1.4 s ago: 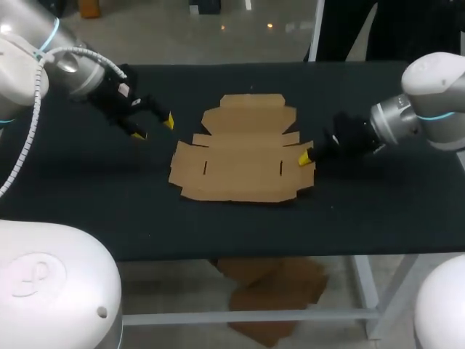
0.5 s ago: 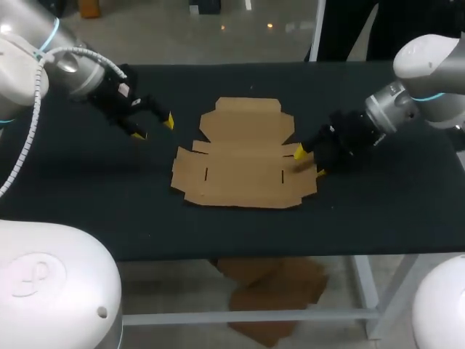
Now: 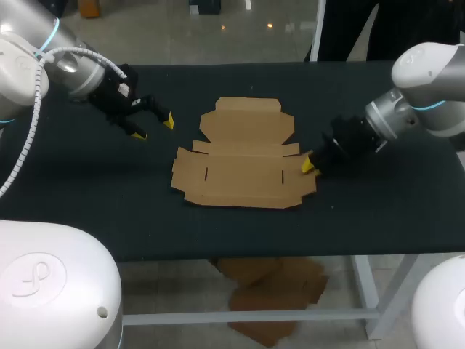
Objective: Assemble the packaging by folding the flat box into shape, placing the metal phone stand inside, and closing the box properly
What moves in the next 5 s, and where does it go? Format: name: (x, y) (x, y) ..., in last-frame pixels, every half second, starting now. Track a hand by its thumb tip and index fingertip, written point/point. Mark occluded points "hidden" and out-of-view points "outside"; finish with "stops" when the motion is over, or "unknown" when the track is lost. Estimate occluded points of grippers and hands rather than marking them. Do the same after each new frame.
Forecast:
flat brown cardboard box: (245, 156) (243, 161) (241, 165) (240, 167) (240, 167) (240, 167) (198, 170) (190, 169) stops
blue and white hockey stick: (318, 28) (312, 27) (305, 26) (263, 17) (198, 3) (338, 48) (292, 62) (331, 18) (315, 18) stops
robot's left gripper: (155, 128) (155, 128) (155, 128) (155, 128) (154, 125) (151, 126) (150, 130) (148, 124) (137, 122) (124, 120) (115, 120)
robot's right gripper: (309, 171) (309, 174) (308, 178) (309, 176) (328, 154) (336, 137) (332, 129) (331, 133) (325, 140) (318, 147) (305, 159)

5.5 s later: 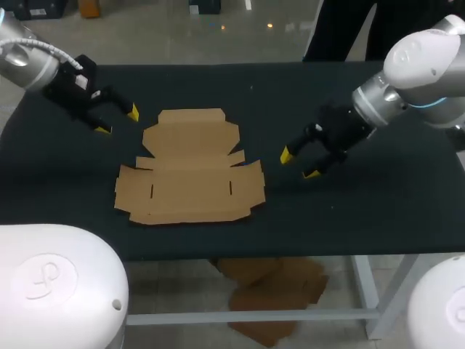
flat brown cardboard box: (190, 169) (190, 169) (190, 169) (196, 169) (214, 169) (225, 168) (228, 167) stops
blue and white hockey stick: (318, 17) (318, 17) (318, 17) (318, 17) (314, 20) (378, 15) hidden hidden hidden hidden hidden
robot's left gripper: (119, 121) (121, 123) (120, 126) (120, 128) (122, 127) (125, 127) (125, 127) (124, 127) (128, 126) (135, 122) (139, 125)
robot's right gripper: (299, 167) (277, 180) (266, 182) (262, 179) (283, 179) (294, 177) (297, 176) (298, 175) (313, 160) (325, 140) (319, 133)

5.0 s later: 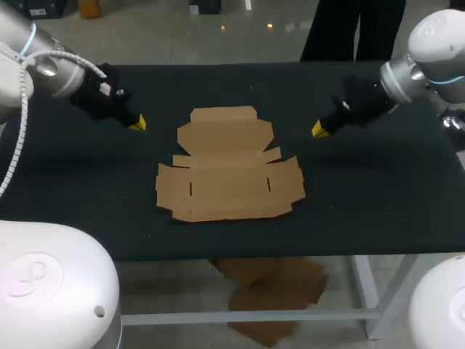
robot's left gripper: (139, 125) (141, 124) (150, 133) (150, 146) (149, 151) (151, 152) (157, 155) (161, 158) (163, 158) (164, 159) (168, 160)
robot's right gripper: (319, 133) (317, 133) (303, 136) (300, 137) (296, 139) (294, 143) (295, 149) (291, 150) (290, 150) (287, 150) (286, 150)

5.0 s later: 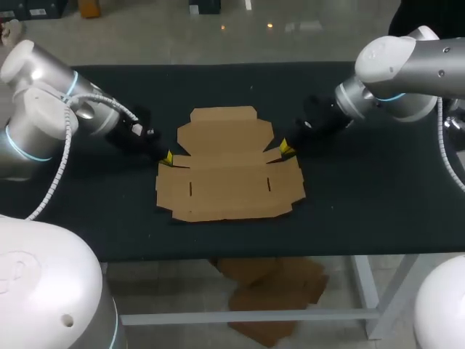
robot's left gripper: (168, 160) (169, 160) (171, 160) (175, 159) (177, 159) (181, 160) (184, 158) (187, 156) (190, 155) (194, 157) (196, 161)
robot's right gripper: (286, 150) (284, 153) (283, 154) (281, 154) (279, 153) (276, 152) (272, 154) (269, 153) (264, 153) (260, 154) (259, 157)

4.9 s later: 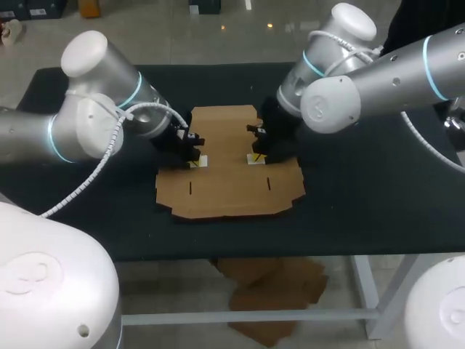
blue and white hockey stick: hidden hidden hidden hidden hidden hidden hidden (314, 10) (260, 10) (249, 24) (254, 31)
hand on the right: outside outside outside outside outside outside outside outside outside (430, 4)/(438, 10) (419, 4)/(426, 10)
robot's left gripper: (196, 160) (196, 162) (189, 148) (174, 142) (156, 151) (143, 170) (143, 195) (150, 214) (153, 225) (153, 224) (158, 219)
robot's right gripper: (259, 157) (259, 158) (271, 149) (292, 148) (313, 151) (326, 171) (334, 193) (339, 209) (329, 211) (319, 211) (311, 209)

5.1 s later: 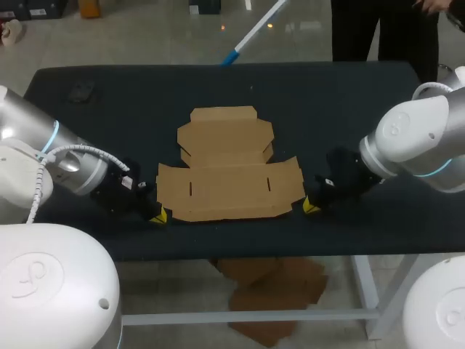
blue and white hockey stick: (253, 32) (253, 33) (253, 33) (253, 34) (252, 33) (248, 30) (258, 48) (265, 68) (252, 74) (204, 74) (206, 78)
hand on the left: outside outside outside outside outside outside outside (280, 3)/(288, 1) (274, 4)/(285, 2) (249, 3)/(262, 2) (248, 8)/(265, 6)
robot's left gripper: (159, 218) (166, 215) (167, 216) (170, 216) (173, 213) (182, 210) (190, 209) (194, 210) (198, 210) (199, 217) (200, 219)
robot's right gripper: (310, 208) (304, 206) (297, 206) (292, 206) (288, 204) (283, 202) (278, 203) (272, 206) (269, 208) stops

